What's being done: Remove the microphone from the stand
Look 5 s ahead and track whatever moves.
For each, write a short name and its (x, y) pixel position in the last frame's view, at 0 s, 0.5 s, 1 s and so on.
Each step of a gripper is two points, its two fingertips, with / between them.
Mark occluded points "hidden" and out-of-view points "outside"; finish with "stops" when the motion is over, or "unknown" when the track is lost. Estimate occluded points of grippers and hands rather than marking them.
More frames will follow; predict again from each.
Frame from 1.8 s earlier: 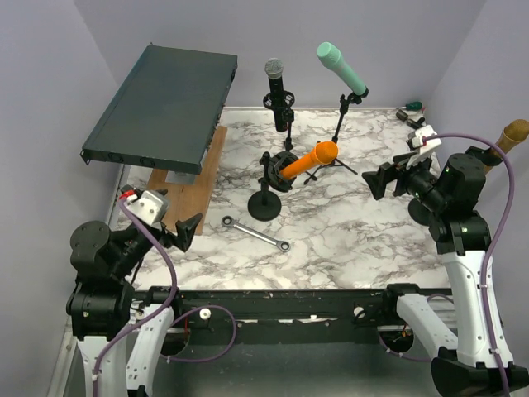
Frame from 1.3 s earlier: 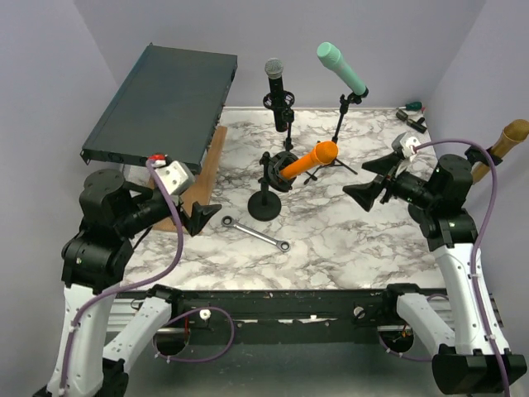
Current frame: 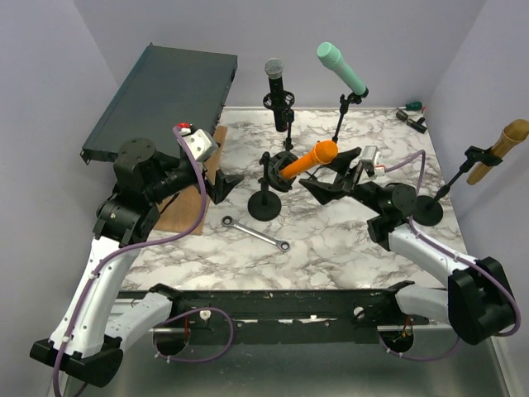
orange microphone: (310, 160) (310, 159) (310, 155) (320, 135) (340, 125) (358, 154) (371, 173) (379, 170) (379, 169) (382, 170) (384, 170)
robot's left gripper: (222, 145)/(244, 175) (225, 148)/(246, 177) (224, 148)/(245, 178) (221, 147)/(243, 177) (217, 150)/(240, 180) (210, 153)/(234, 183) (208, 162)/(231, 191) (208, 167)/(230, 196) (207, 169)/(229, 198) (205, 172)/(227, 201) (205, 174)/(227, 203)
robot's right gripper: (300, 178)/(311, 156) (295, 166)/(302, 153) (296, 162)/(301, 151) (300, 146)/(306, 134) (330, 121)/(342, 111) (347, 158)/(359, 153) (367, 181)/(378, 179) (371, 166)/(381, 165) (372, 167)/(382, 166) (372, 169)/(386, 168) (369, 176)/(391, 175)

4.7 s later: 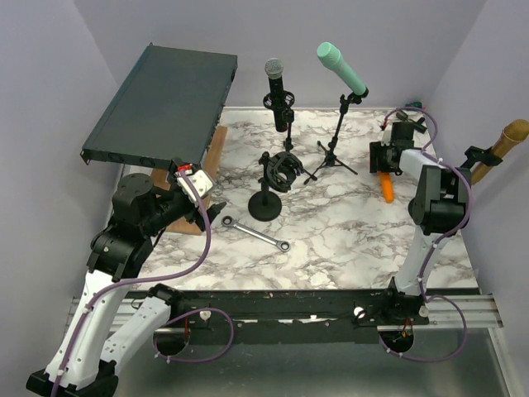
black round-base stand with shock mount: (271, 185) (271, 185) (271, 185) (271, 185) (271, 185) (271, 186) (275, 177) (281, 164) (284, 165) (288, 164) (291, 163)
robot's left gripper: (205, 172)/(227, 202) (205, 173)/(227, 203) (228, 170)/(246, 198) (245, 162)/(262, 189) (257, 163)/(270, 188) (270, 166)/(275, 176) (275, 170)/(276, 172) (274, 144)/(276, 145) (283, 150)/(285, 151) (281, 149)/(287, 155) (280, 158)/(286, 187)
robot's right gripper: (371, 170)/(389, 170) (370, 173)/(394, 172) (366, 152)/(390, 144) (323, 188)/(336, 169) (320, 198)/(331, 180) (320, 200)/(330, 182) (300, 203)/(307, 181) (282, 201)/(288, 180) (277, 198)/(280, 182) (275, 197)/(276, 193) (279, 200)/(278, 196)

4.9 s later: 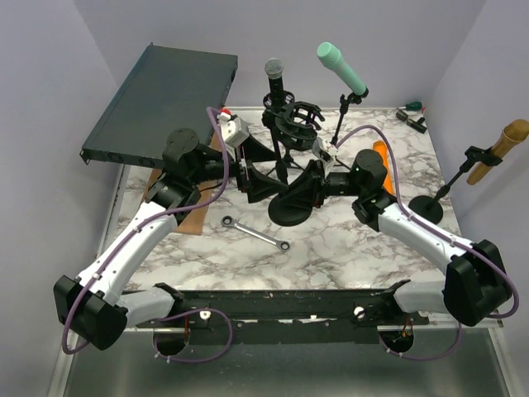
black round-base stand with shock mount: (291, 163) (292, 161) (289, 152) (285, 138) (289, 139) (289, 153) (289, 165) (291, 163) (293, 157) (296, 158) (299, 158)
robot's left gripper: (280, 157)/(287, 185) (284, 164)/(285, 191) (290, 166)/(290, 173) (285, 143)/(289, 145) (263, 143)/(283, 161) (276, 148)/(282, 175) (290, 154)/(292, 170) (290, 148)/(294, 151) (278, 142)/(294, 154) (276, 140)/(295, 156) (290, 148)/(304, 156)
robot's right gripper: (279, 200)/(278, 195) (281, 202)/(279, 197) (279, 202)/(278, 197) (277, 176)/(278, 171) (280, 176)/(282, 172) (284, 193)/(282, 188) (282, 195)/(281, 190) (284, 181)/(286, 176) (296, 170)/(298, 165) (293, 177)/(296, 172) (292, 178)/(294, 173)

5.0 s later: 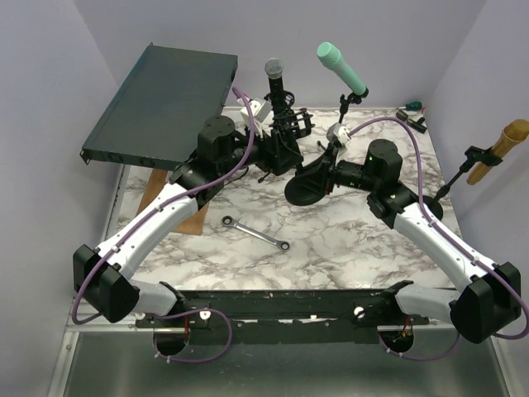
black round-base stand with shock mount: (298, 158) (298, 163) (295, 170) (278, 183) (266, 177) (260, 174) (261, 177) (263, 183) (266, 183) stops
robot's left gripper: (289, 148)/(303, 157) (303, 154)/(306, 156) (297, 163)/(301, 166) (280, 177)/(284, 181) (264, 166)/(269, 169) (259, 168)/(264, 170) (264, 176)/(269, 179) (263, 180)/(271, 186) (254, 168)/(276, 185) (248, 152)/(271, 176) (249, 158)/(270, 183)
robot's right gripper: (293, 178)/(294, 173) (293, 180)/(295, 176) (293, 184)/(303, 165) (302, 190)/(314, 168) (304, 196)/(317, 175) (306, 188)/(322, 169) (310, 181)/(328, 164) (314, 176)/(334, 161) (324, 155)/(348, 145) (329, 137)/(353, 131) (327, 129)/(343, 125)

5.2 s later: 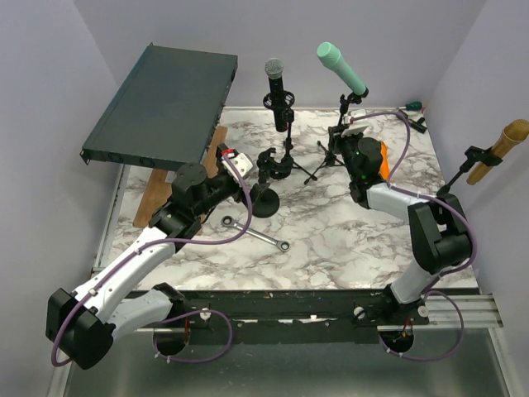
mint green microphone: (341, 69) (341, 75) (343, 83) (342, 100) (338, 114) (338, 114) (338, 114) (338, 114) (338, 113) (338, 110) (338, 107)
black tripod stand with clip: (336, 141) (339, 148) (342, 157) (337, 168) (332, 176) stops
robot's left gripper: (249, 157)/(270, 183) (252, 151)/(273, 178) (255, 149)/(275, 176) (286, 132)/(305, 162) (295, 133)/(312, 164) (290, 153)/(305, 182) (305, 157)/(318, 182) (325, 153)/(334, 178) (340, 155)/(344, 168) (343, 162)/(344, 164) (343, 163)/(344, 164)
robot's right gripper: (329, 127)/(340, 124) (333, 126)/(337, 125) (340, 140)/(344, 139) (332, 163)/(335, 162) (321, 179)/(339, 167) (335, 185)/(355, 167) (348, 158)/(370, 135) (341, 144)/(362, 121) (344, 139)/(367, 116) (341, 137)/(363, 113) (338, 122)/(348, 110)

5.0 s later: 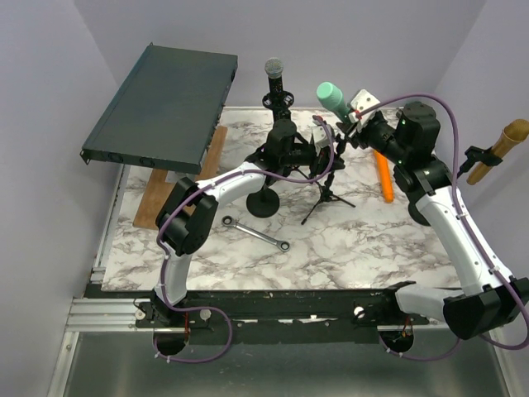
mint green microphone: (338, 107) (340, 100) (340, 92) (348, 79) (376, 73) (379, 111) (366, 155) (364, 170) stops
robot's left gripper: (343, 163)/(344, 164) (343, 162)/(343, 164) (342, 164)/(343, 165) (344, 166)/(344, 167) (338, 166)/(339, 168) (329, 175)/(331, 180) (324, 175)/(329, 189) (318, 168)/(327, 192) (312, 167)/(322, 194) (307, 167)/(317, 195) (307, 168)/(317, 196)
robot's right gripper: (338, 122)/(348, 110) (336, 119)/(345, 107) (332, 119)/(342, 107) (330, 102)/(340, 89) (367, 88)/(382, 82) (372, 128)/(385, 127) (359, 174)/(369, 173) (359, 184)/(369, 183) (361, 181)/(371, 180) (361, 179)/(374, 179) (360, 180)/(378, 178)

